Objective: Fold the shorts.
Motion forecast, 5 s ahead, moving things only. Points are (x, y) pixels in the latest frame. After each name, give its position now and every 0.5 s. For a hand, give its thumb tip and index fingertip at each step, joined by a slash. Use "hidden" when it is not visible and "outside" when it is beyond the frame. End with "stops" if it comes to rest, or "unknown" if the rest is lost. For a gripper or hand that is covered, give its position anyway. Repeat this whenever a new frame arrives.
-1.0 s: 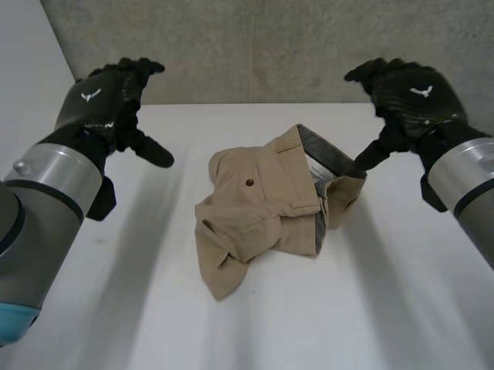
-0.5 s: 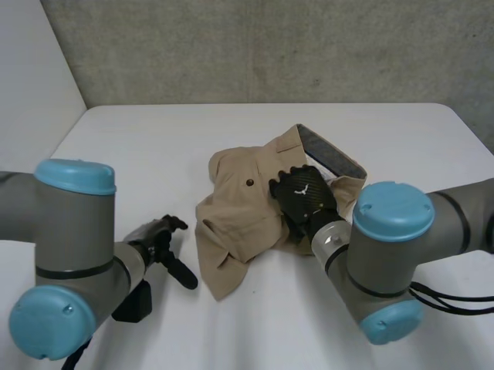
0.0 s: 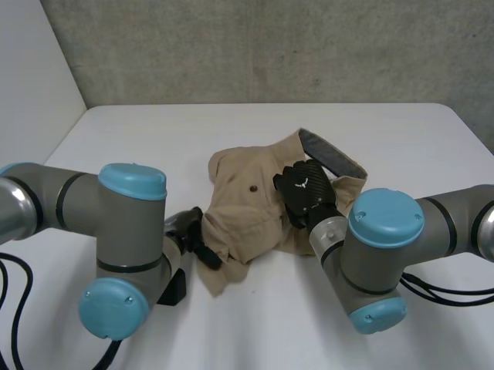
khaki shorts: (272, 201) (228, 154) (235, 239) (252, 216) (252, 216) (252, 216) (252, 211) (260, 246) (259, 228) (259, 220) (271, 187)
left black robot hand: (218, 265)/(207, 226) (148, 117)/(150, 89) (160, 144)/(166, 118) (175, 119)/(184, 48) (181, 273)/(191, 207) (170, 320)/(180, 276) (166, 286)/(174, 258) (148, 312)/(165, 282) (171, 227)/(182, 203) (174, 213)/(185, 191) (197, 156)/(203, 135)
right black robot hand: (297, 225)/(277, 189) (349, 108)/(333, 69) (350, 133)/(337, 108) (343, 131)/(333, 61) (362, 269)/(333, 208) (360, 260)/(343, 226) (358, 244)/(354, 230) (391, 296)/(368, 270) (377, 263)/(355, 224) (361, 247)/(349, 221) (341, 176)/(331, 152)

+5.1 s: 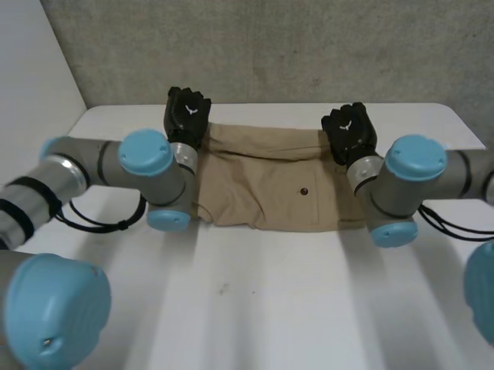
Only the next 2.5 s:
khaki shorts: (274, 179) (268, 184) (264, 188) (263, 190) (262, 192) (261, 194)
left black robot hand: (203, 143)/(208, 122) (185, 180)/(193, 146) (176, 209)/(185, 164) (197, 206)/(207, 153) (218, 202)/(230, 143) (235, 200)/(248, 135)
right black robot hand: (337, 160)/(326, 135) (343, 200)/(332, 171) (345, 229)/(333, 196) (327, 217)/(314, 175) (309, 204)/(295, 155) (295, 193)/(280, 138)

